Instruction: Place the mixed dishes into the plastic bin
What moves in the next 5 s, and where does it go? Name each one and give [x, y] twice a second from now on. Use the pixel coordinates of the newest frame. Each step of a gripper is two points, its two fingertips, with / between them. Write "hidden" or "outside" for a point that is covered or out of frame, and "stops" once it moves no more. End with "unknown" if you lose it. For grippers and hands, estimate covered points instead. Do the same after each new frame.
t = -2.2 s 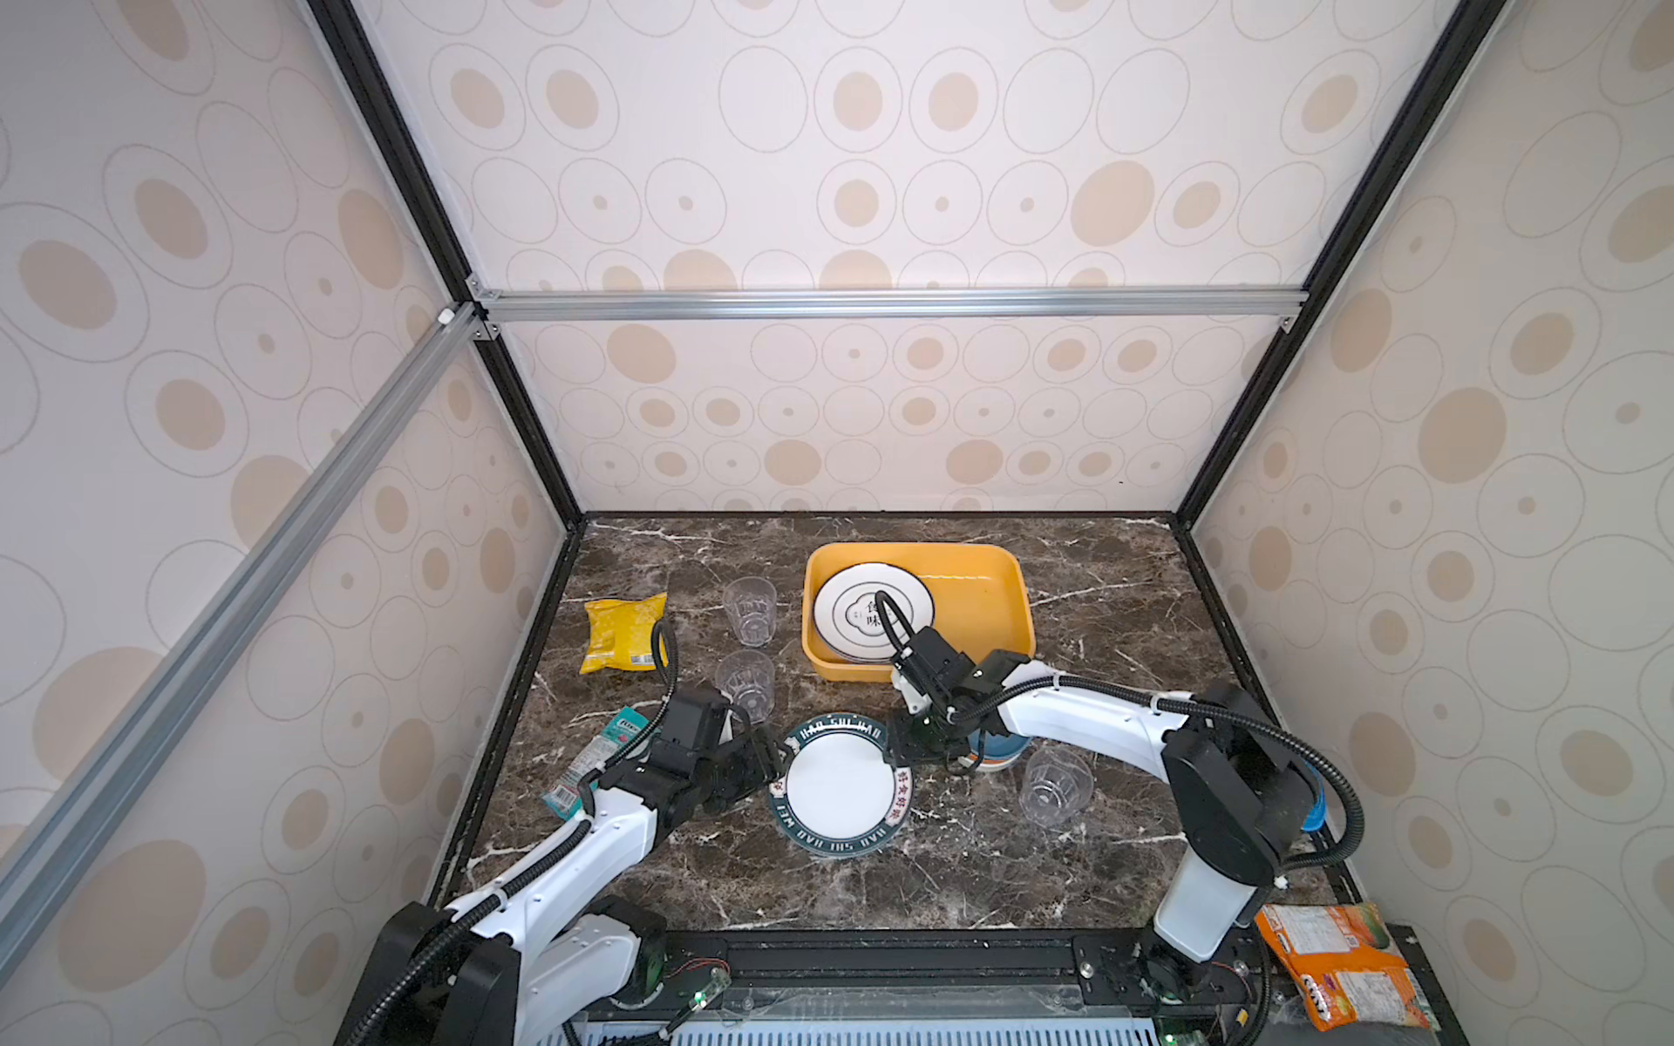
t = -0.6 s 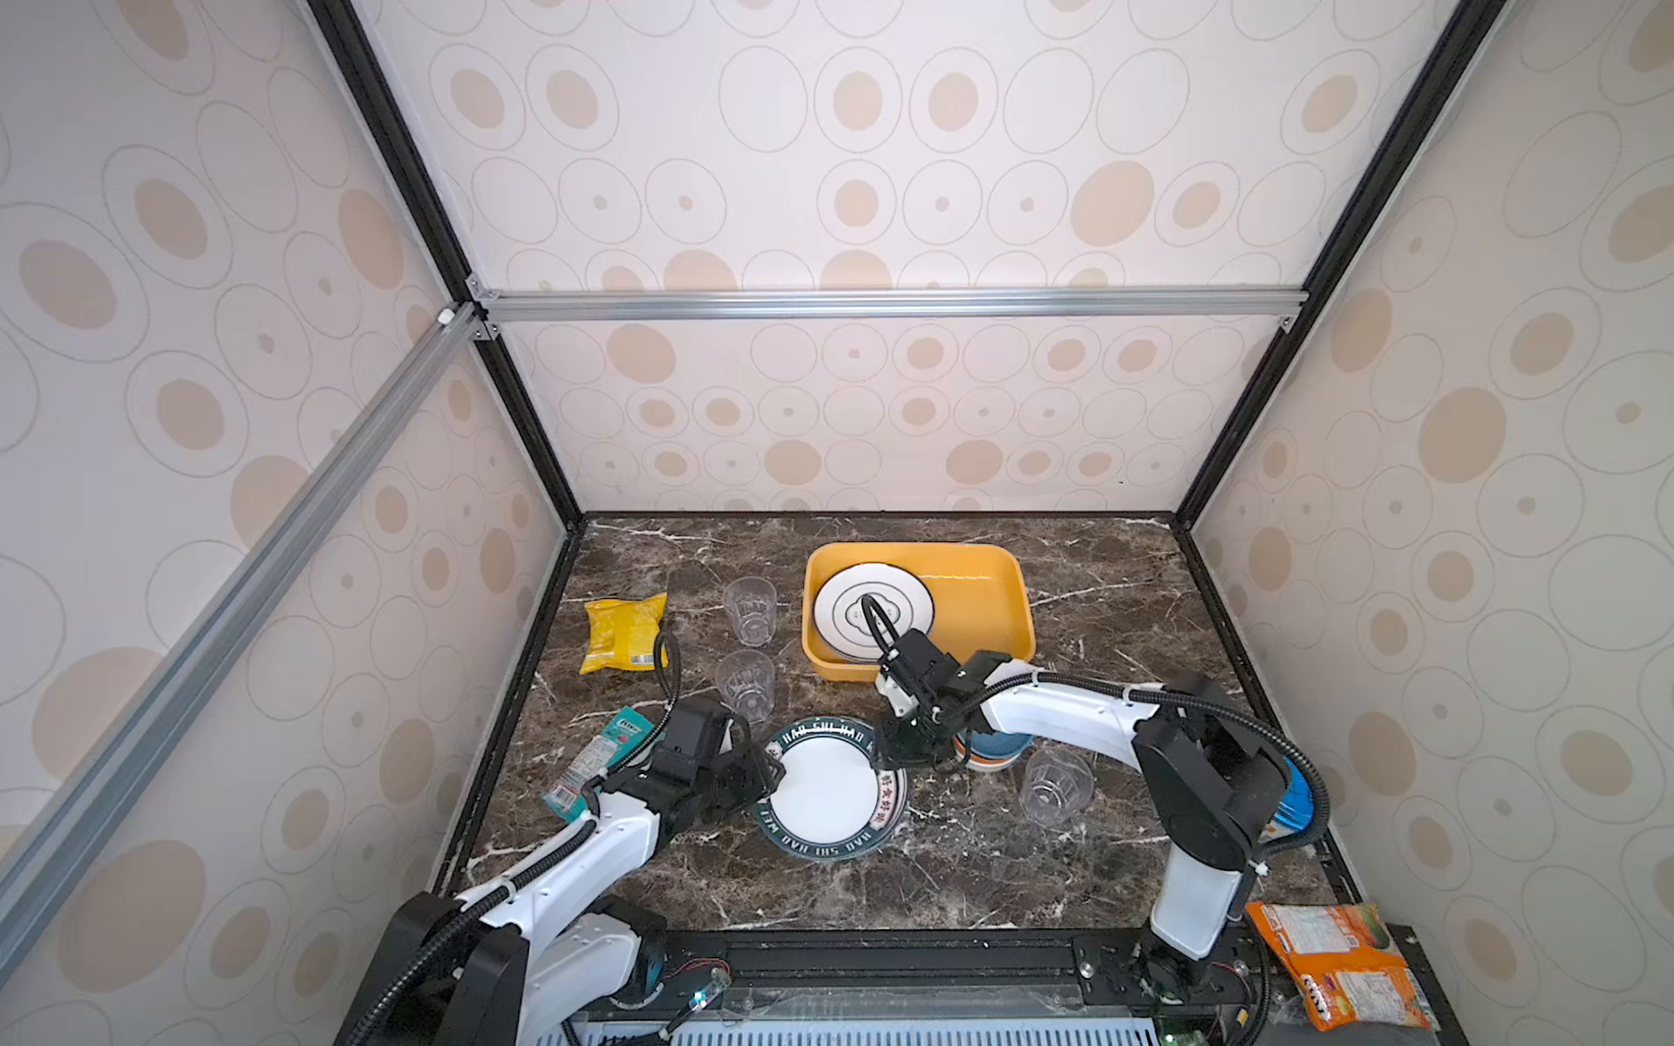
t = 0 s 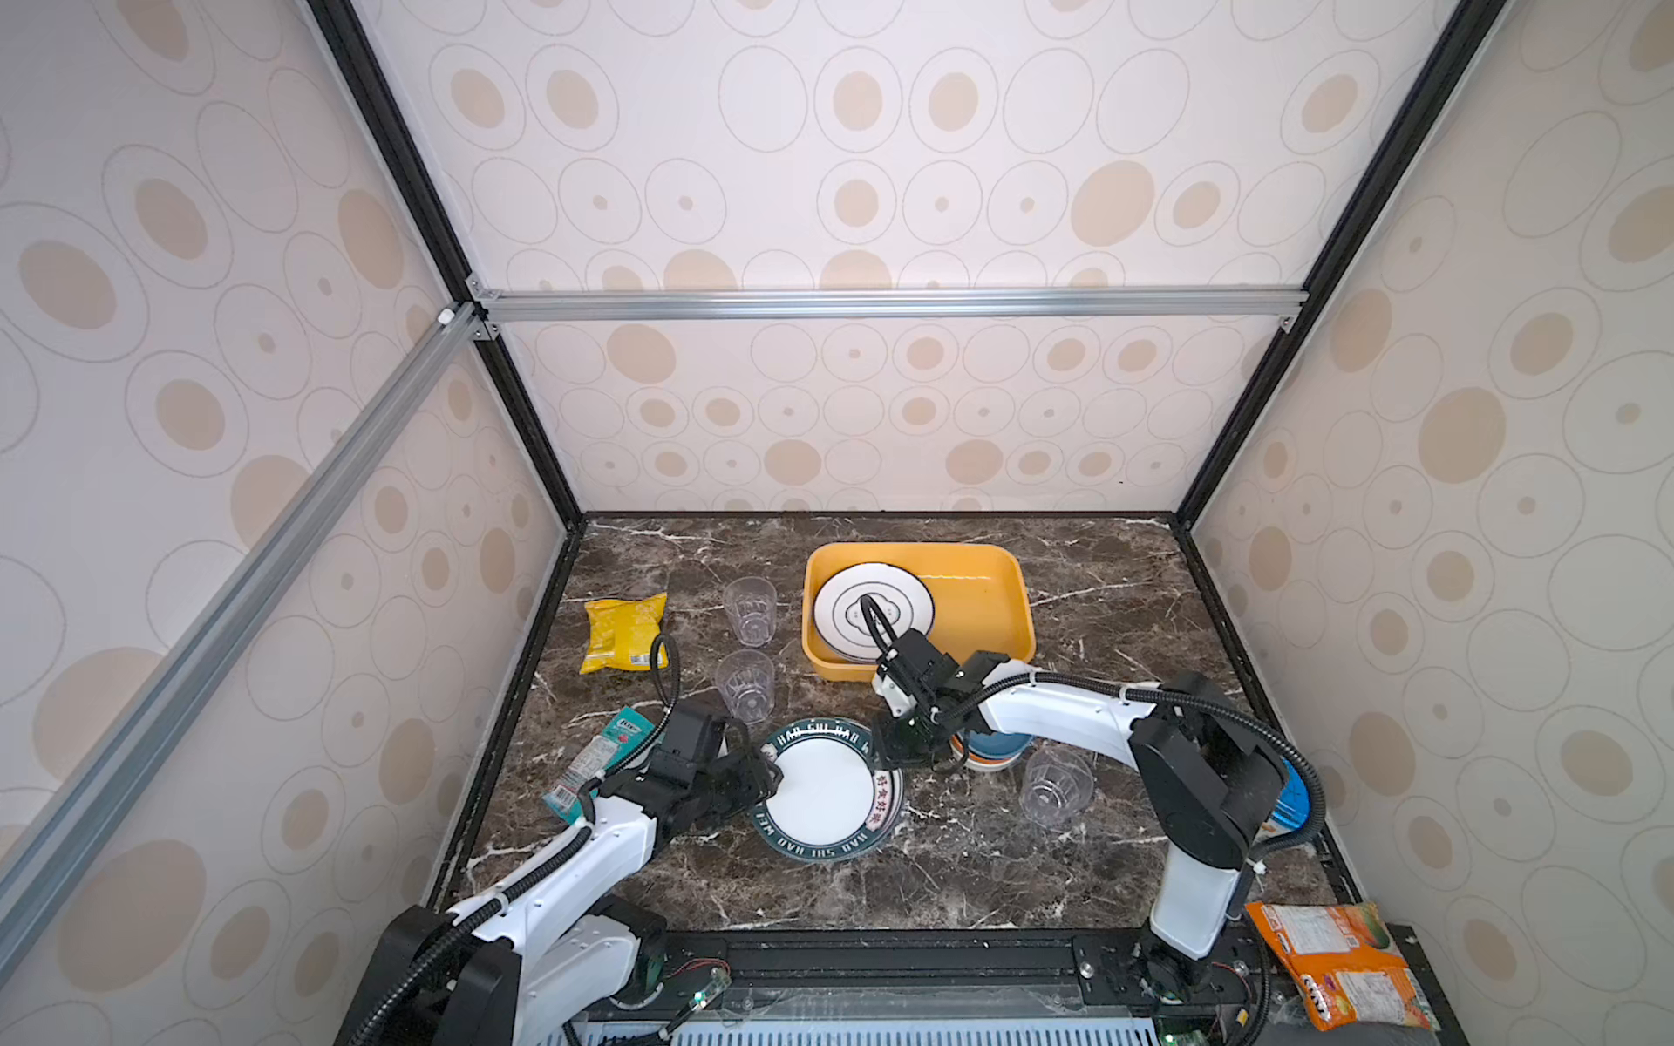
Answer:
white plate with dark green rim: [827, 790] [823, 792] [824, 790] [828, 786] [831, 775] [839, 750] [851, 722] [858, 708] [861, 695] [877, 666] [887, 631]
robot's left gripper: [750, 794]/[781, 776] [748, 797]/[773, 783] [750, 793]/[762, 786] [756, 786]/[762, 783] [761, 771]/[764, 770] [768, 757]/[771, 756] [781, 718]/[784, 716] [791, 705]/[793, 703] [788, 700]/[791, 698] [772, 686]/[789, 669] [768, 684]/[792, 662]
robot's right gripper: [863, 762]/[882, 761] [864, 762]/[878, 761] [864, 763]/[878, 762] [867, 759]/[883, 758] [864, 749]/[883, 748] [883, 702]/[907, 703] [910, 688]/[930, 694] [911, 681]/[923, 686] [914, 671]/[915, 672] [932, 655]/[935, 656] [945, 610]/[947, 611]

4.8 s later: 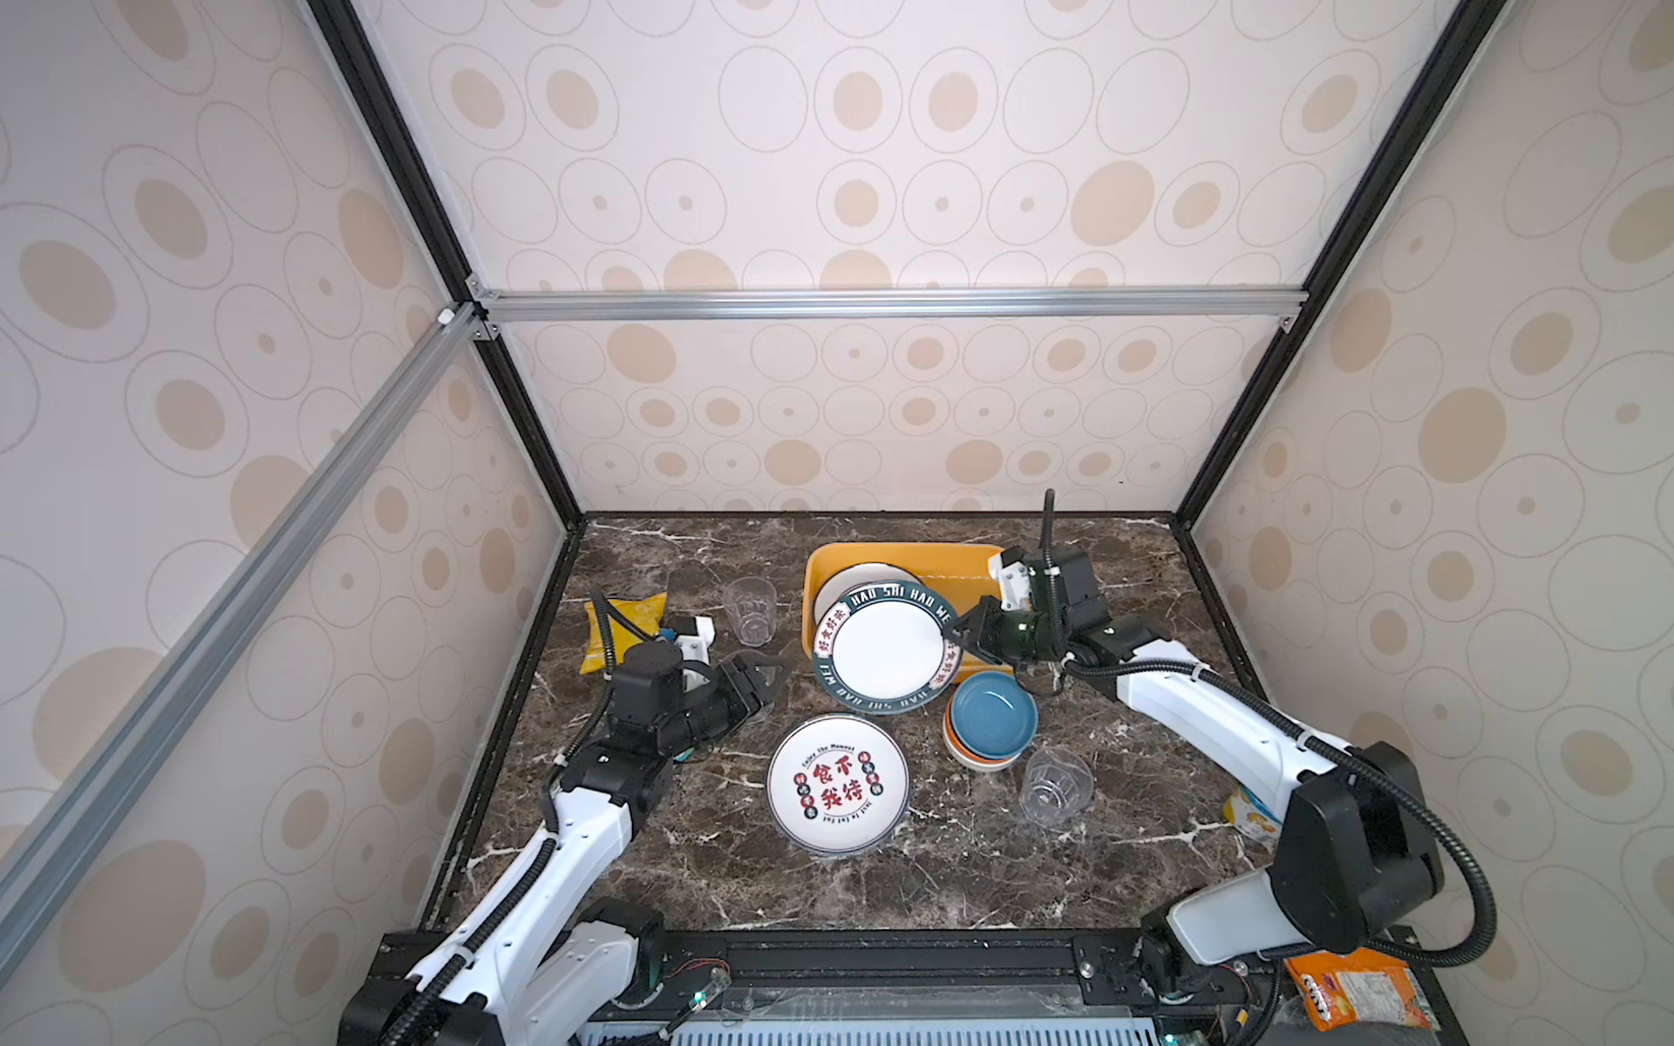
white plate with dark green rim: [887, 649] [887, 604] [884, 604] stops
robot's right gripper: [944, 629]/[945, 630] [942, 588]/[944, 589] [937, 585]/[939, 586] [934, 589]/[935, 590] [933, 590]/[935, 591] [932, 593]/[934, 594] [929, 590]/[931, 591] [927, 586]/[932, 590] [927, 586]/[933, 590] [928, 595]/[934, 599] [928, 597]/[938, 604]

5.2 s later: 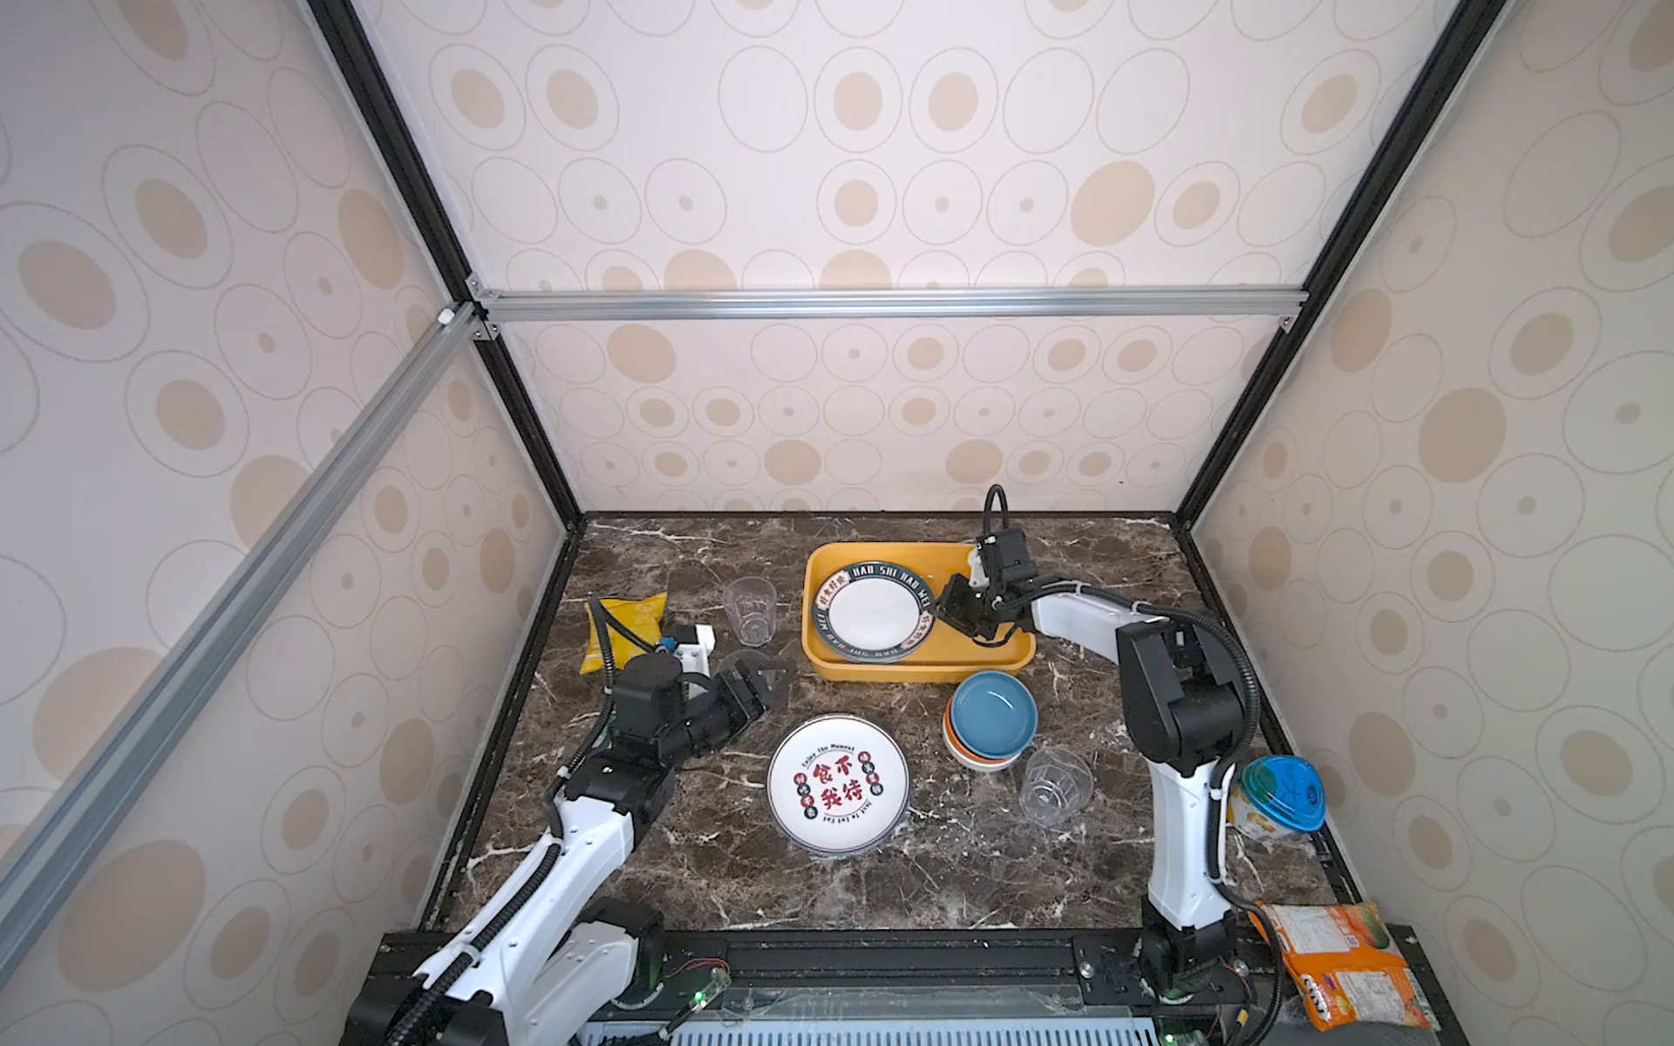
white plate with red characters: [840, 782] [840, 782] [840, 782] [840, 782] [840, 782] [840, 782] [840, 782] [844, 780] [847, 772] [853, 745] [861, 725]
robot's left gripper: [769, 694]/[793, 668] [760, 708]/[788, 682] [752, 728]/[784, 702] [750, 752]/[785, 726] [754, 774]/[790, 750] [767, 792]/[793, 774] [776, 796]/[793, 782] [785, 793]/[791, 788] [786, 789]/[788, 787] [789, 757]/[791, 756] [800, 726]/[802, 724]
robot's right gripper: [930, 604]/[941, 611] [934, 606]/[950, 615] [928, 614]/[947, 622] [906, 669]/[927, 674] [878, 730]/[901, 731] [876, 738]/[897, 739] [876, 737]/[896, 738] [877, 737]/[896, 738] [879, 734]/[899, 736] [894, 706]/[915, 709] [925, 671]/[944, 678]

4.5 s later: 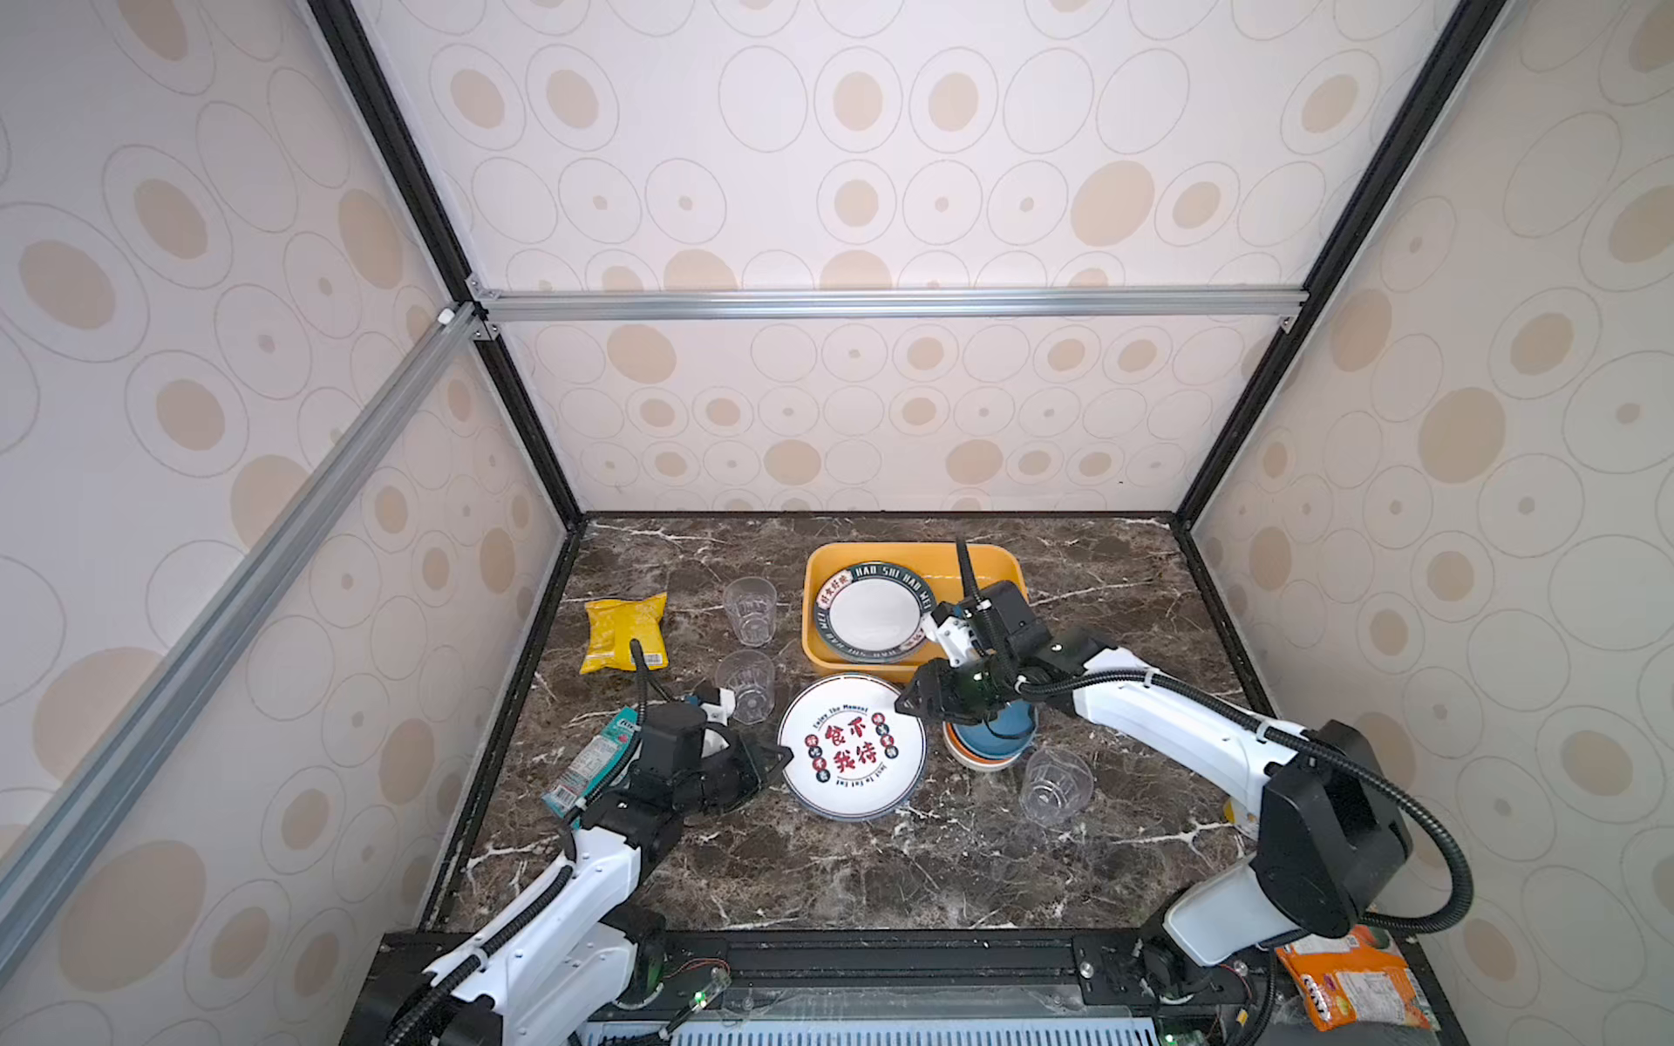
white plate with red characters: [853, 745] [861, 725] [870, 705] [875, 690] [878, 682] [894, 663] [899, 631] [897, 598] stops
robot's left gripper: [789, 757]/[791, 756] [800, 726]/[802, 724] [806, 711]/[809, 709] [810, 704]/[811, 702] [809, 696]/[811, 694] [798, 687]/[814, 669] stops
robot's right gripper: [894, 706]/[915, 709] [925, 671]/[944, 678] [925, 662]/[941, 669] [923, 661]/[934, 666] [925, 660]/[927, 661] [946, 645]/[948, 646] [958, 609]/[960, 610] [947, 586]/[949, 587] stops

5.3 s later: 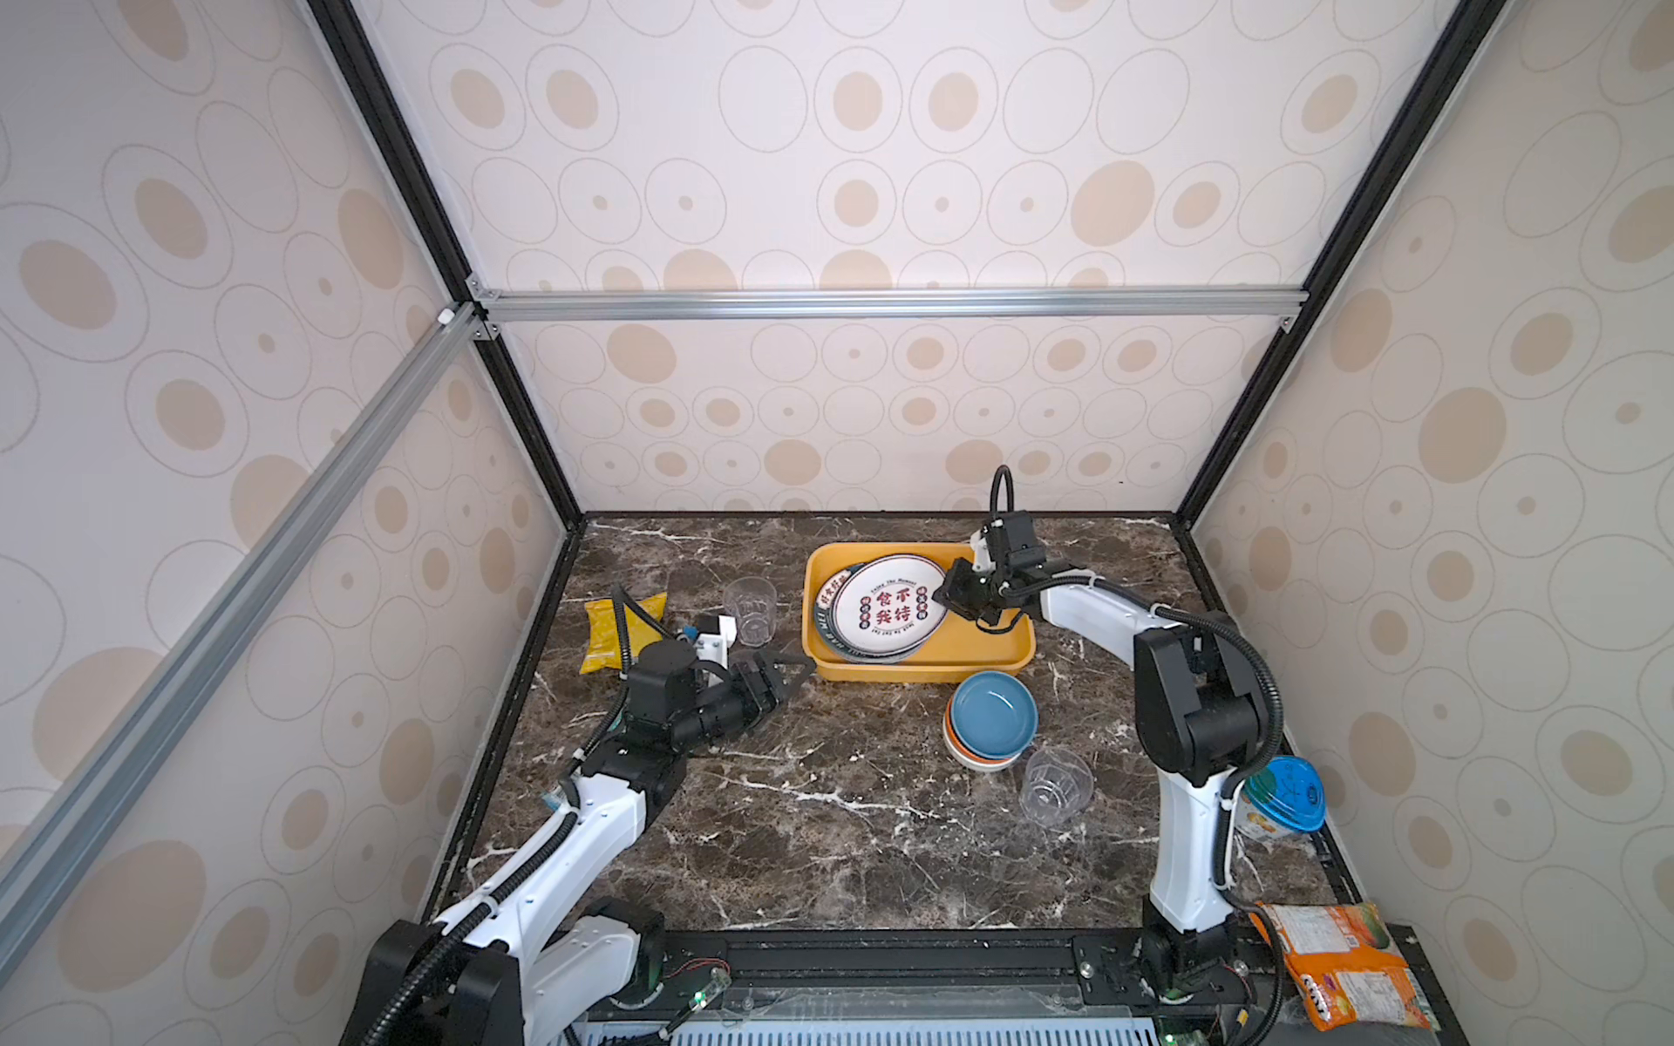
robot's left gripper: [790, 689]/[812, 663] [790, 690]/[812, 665] [790, 692]/[811, 667] [788, 694]/[810, 669] [783, 693]/[809, 669] [789, 684]/[819, 662] [822, 679]/[857, 661] [869, 663]/[909, 657] [903, 677]/[946, 679] stops
robot's right gripper: [933, 591]/[938, 594] [930, 595]/[942, 603] [924, 594]/[937, 601] [923, 595]/[937, 603] [929, 584]/[947, 594] [946, 589]/[967, 597] [982, 624]/[1006, 632] [1030, 665]/[1054, 674] [1033, 694]/[1055, 702] [1025, 701]/[1044, 709] [1024, 705]/[1037, 711]

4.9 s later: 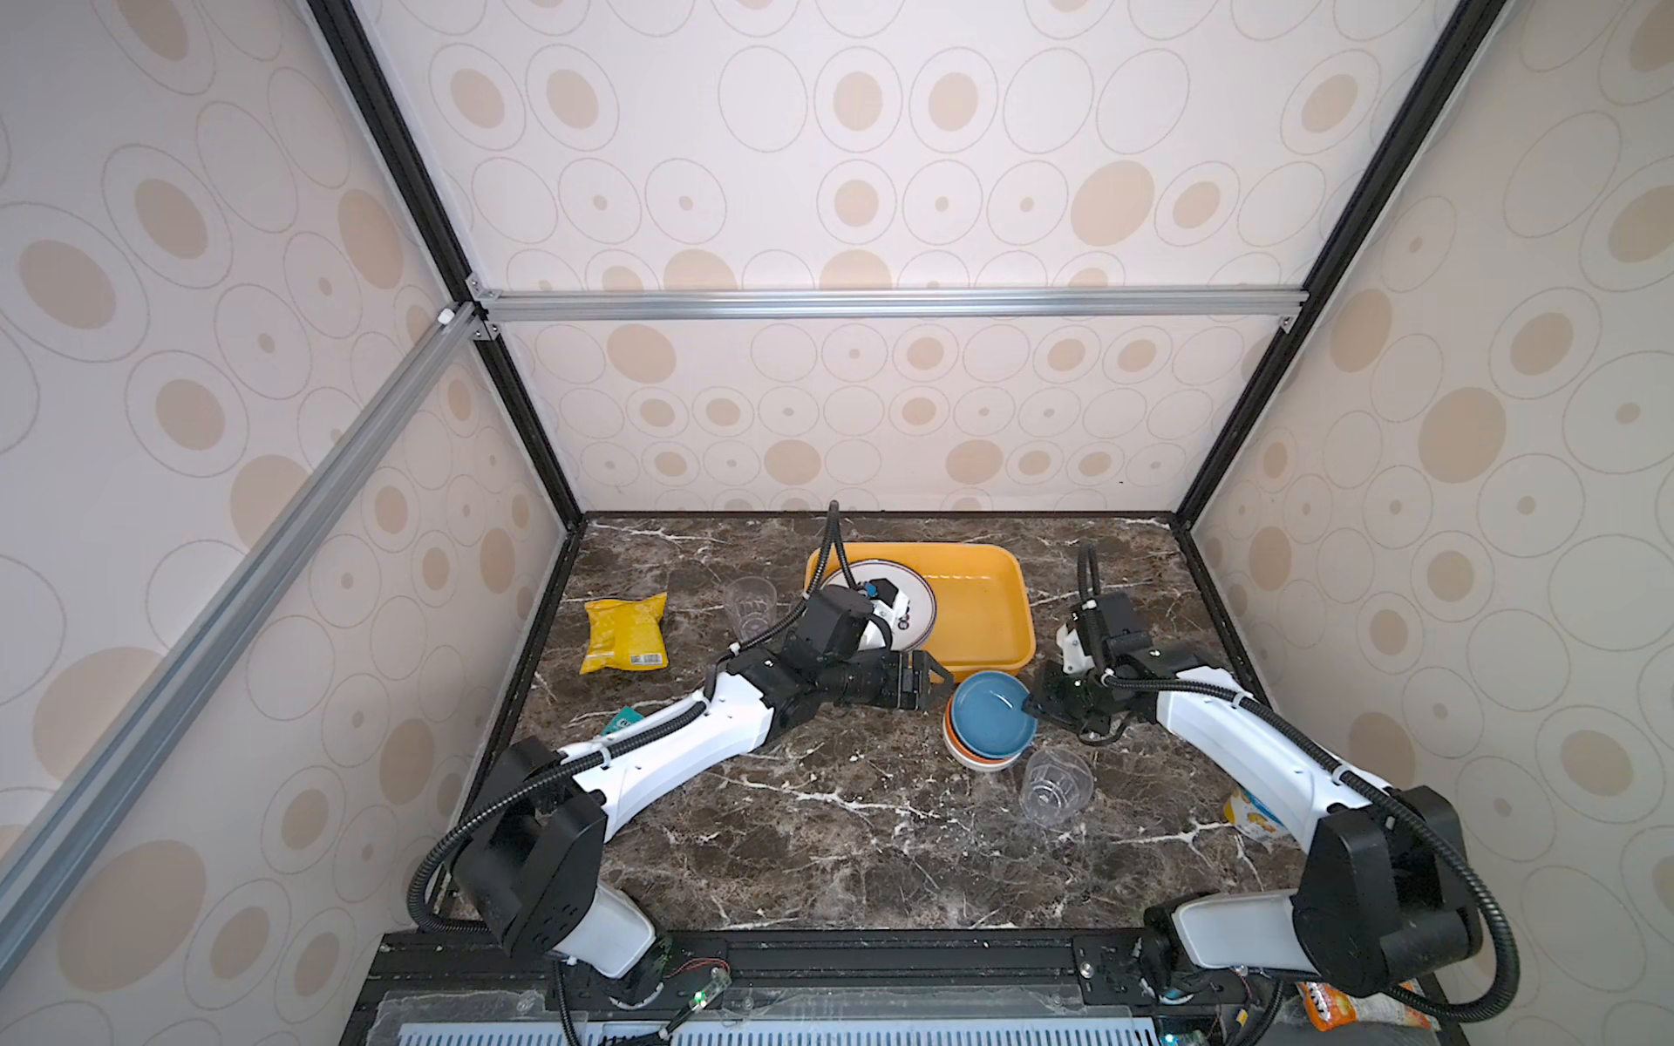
blue bowl: [991, 714] [991, 714] [991, 706] [996, 701] [999, 684] [995, 647] [985, 613] [978, 587] stops
robot's left gripper: [907, 678]/[952, 682] [907, 679]/[951, 683] [907, 679]/[950, 683] [907, 679]/[950, 683] [904, 681]/[949, 685] [893, 677]/[938, 680] [877, 666]/[923, 666] [870, 670]/[916, 669] stops
robot's right gripper: [1024, 705]/[1039, 711] [1022, 707]/[1034, 712] [1024, 711]/[1030, 713] [1029, 716]/[1032, 717] [1034, 698]/[1036, 699] [1033, 661]/[1035, 662] [1022, 614]/[1024, 615] [1011, 591]/[1014, 591] [1009, 577]/[1011, 577] stops

